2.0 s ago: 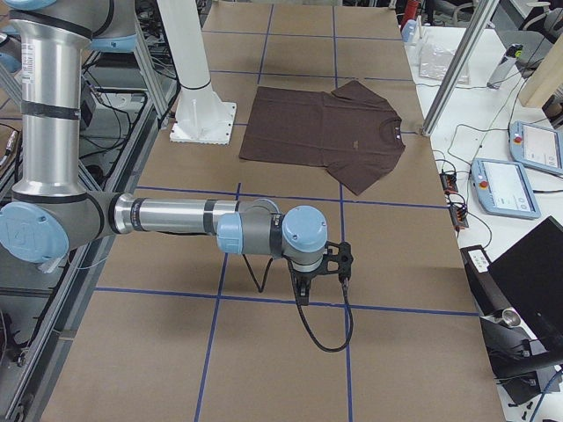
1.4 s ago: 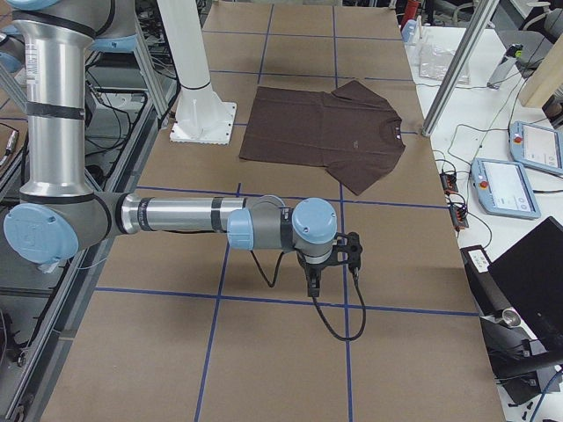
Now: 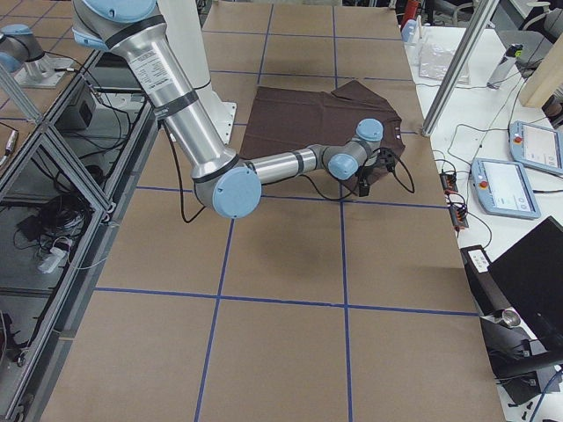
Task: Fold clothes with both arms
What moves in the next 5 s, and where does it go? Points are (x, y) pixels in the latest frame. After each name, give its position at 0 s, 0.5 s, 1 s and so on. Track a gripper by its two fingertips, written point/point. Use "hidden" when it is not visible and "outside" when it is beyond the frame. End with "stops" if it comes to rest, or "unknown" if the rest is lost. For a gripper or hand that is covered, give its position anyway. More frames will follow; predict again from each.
robot's left gripper: outside outside outside outside outside outside outside outside (352, 25)/(352, 32) (353, 61)/(354, 68) (355, 73)/(356, 81)
robot's right gripper: (357, 177)/(361, 196) (353, 182)/(357, 199) (355, 185)/(357, 198) (356, 186)/(357, 190) (361, 172)/(361, 172) (366, 141)/(366, 142) (362, 130)/(363, 132) (358, 122)/(365, 135) (356, 113)/(363, 128) (348, 111)/(356, 127) (346, 112)/(355, 128)

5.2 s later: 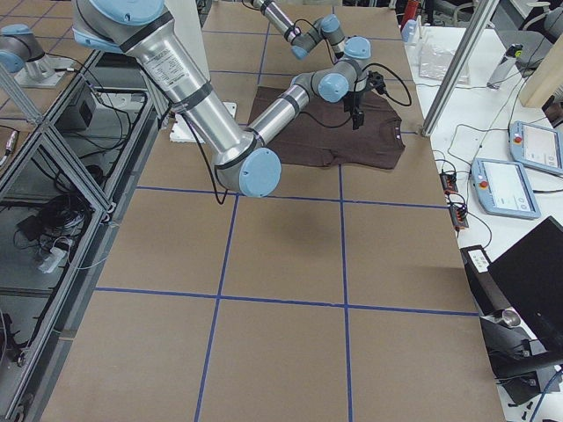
robot's left gripper: (354, 75)/(355, 83) (352, 77)/(353, 85) (353, 77)/(354, 85) (354, 78)/(355, 86) (355, 83)/(356, 84) (358, 81)/(358, 82) (364, 84)/(364, 85) (361, 100)/(361, 100) (357, 102)/(359, 107) (348, 93)/(351, 103) (332, 68)/(332, 78)
robot's right gripper: (346, 112)/(355, 129) (347, 113)/(355, 129) (347, 113)/(355, 129) (347, 113)/(355, 129) (347, 113)/(355, 129) (347, 113)/(355, 129) (347, 113)/(356, 130) (347, 115)/(356, 131) (346, 116)/(355, 132) (335, 116)/(342, 133) (299, 127)/(300, 145)

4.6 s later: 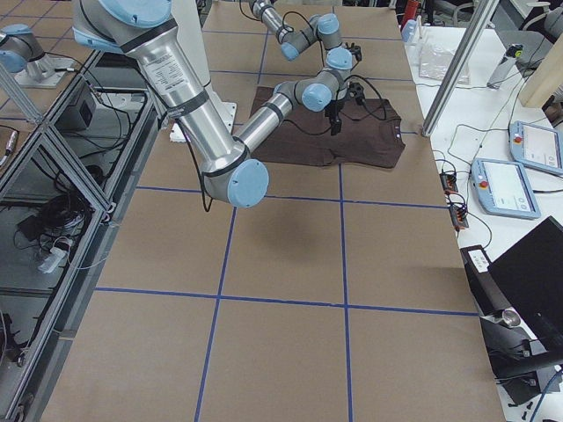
robot's left gripper: (344, 88)/(346, 97) (329, 64)/(328, 73) (324, 60)/(323, 69) (324, 60)/(323, 68) (324, 60)/(323, 68) (324, 60)/(323, 68) (324, 60)/(323, 68) (321, 59)/(322, 67) (290, 67)/(294, 73) (263, 81)/(269, 88) (256, 83)/(262, 91)
robot's right gripper: (327, 117)/(333, 135) (290, 130)/(289, 148) (261, 139)/(255, 156) (247, 147)/(240, 163) (244, 149)/(237, 163) (244, 150)/(238, 162) (242, 157)/(242, 158) (244, 151)/(244, 152) (246, 145)/(246, 145) stops

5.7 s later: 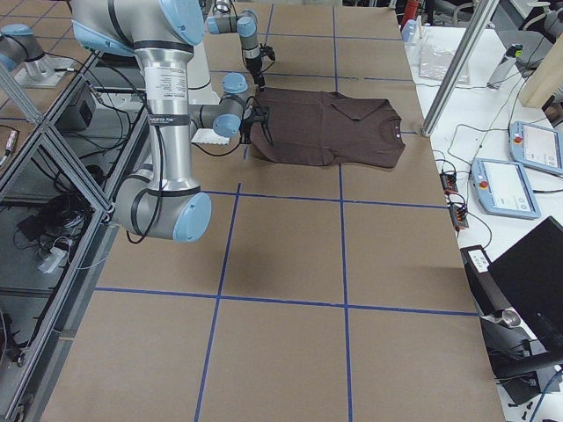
dark brown T-shirt: (323, 129) (323, 129) (322, 128) (314, 127) (306, 125) (299, 124) (310, 124) (319, 124) (322, 124) (324, 124) (326, 124)
robot's left gripper: (256, 84)/(261, 92) (257, 86)/(261, 92) (259, 88)/(259, 88) (256, 82)/(256, 82) (228, 71)/(228, 71) (231, 67)/(231, 67) (265, 61)/(265, 61) (298, 64)/(298, 65) (321, 68)/(321, 68) (335, 71)/(335, 71) (339, 72)/(339, 72)
robot's right gripper: (248, 143)/(248, 143) (248, 142)/(248, 142) (248, 142)/(248, 143) (245, 139)/(245, 139) (226, 129)/(226, 130) (233, 130)/(233, 131) (275, 131)/(275, 132) (320, 131)/(320, 131) (341, 132)/(341, 133) (356, 140)/(356, 140) (363, 137)/(363, 137)

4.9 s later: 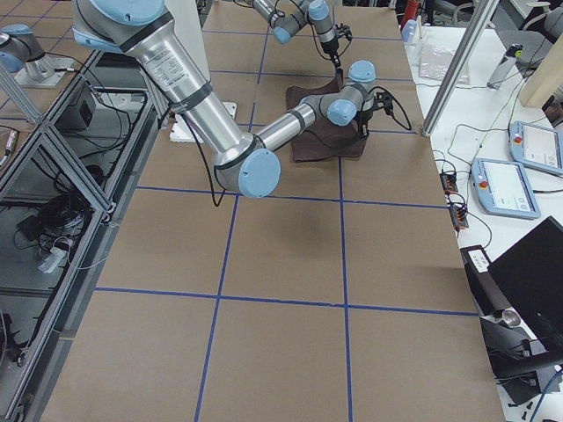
dark brown T-shirt: (326, 124) (326, 124) (326, 125) (326, 125) (326, 125) (326, 125) (317, 130) (301, 139) (289, 145) (279, 149) (276, 150)
robot's left gripper: (338, 72)/(338, 72) (342, 74)/(342, 74) (342, 70)/(345, 77) (340, 64)/(345, 73) (337, 59)/(341, 68) (336, 59)/(341, 67) (336, 59)/(341, 67) (336, 58)/(341, 66) (334, 58)/(339, 65) (301, 78)/(309, 85) (272, 99)/(280, 106)
robot's right gripper: (361, 137)/(361, 137) (365, 139)/(365, 140) (364, 131)/(366, 142) (331, 132)/(332, 150) (303, 147)/(303, 164) (298, 154)/(298, 163) (296, 158)/(296, 158) (265, 165)/(265, 165) (219, 165)/(219, 166) (233, 138)/(234, 155) (261, 120)/(262, 140)

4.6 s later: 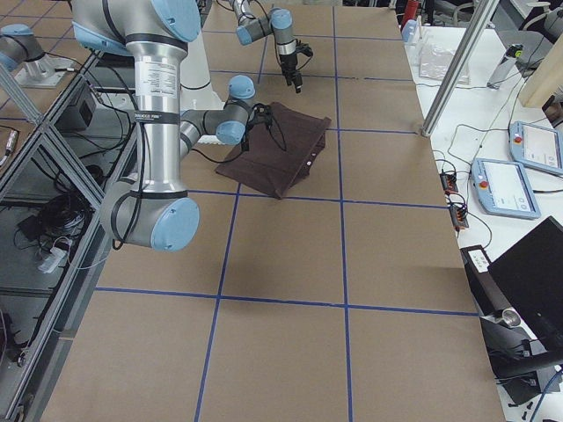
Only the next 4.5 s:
dark brown T-shirt: (276, 150) (276, 150) (279, 146) (284, 139) (292, 133) (313, 129) (319, 130) stops
robot's left gripper: (290, 86)/(298, 93) (271, 100)/(279, 107) (273, 104)/(277, 108) (278, 102)/(279, 102) (312, 89)/(312, 89) (348, 99)/(348, 99) (366, 107)/(366, 107) (371, 99)/(374, 104) (352, 75)/(356, 84) (328, 62)/(330, 70)
robot's right gripper: (244, 131)/(245, 150) (263, 119)/(264, 140) (265, 119)/(266, 139) (265, 118)/(266, 139) (266, 118)/(267, 139) (267, 119)/(267, 140) (269, 120)/(269, 140) (274, 120)/(274, 140) (280, 120)/(282, 136) (271, 131)/(274, 144)

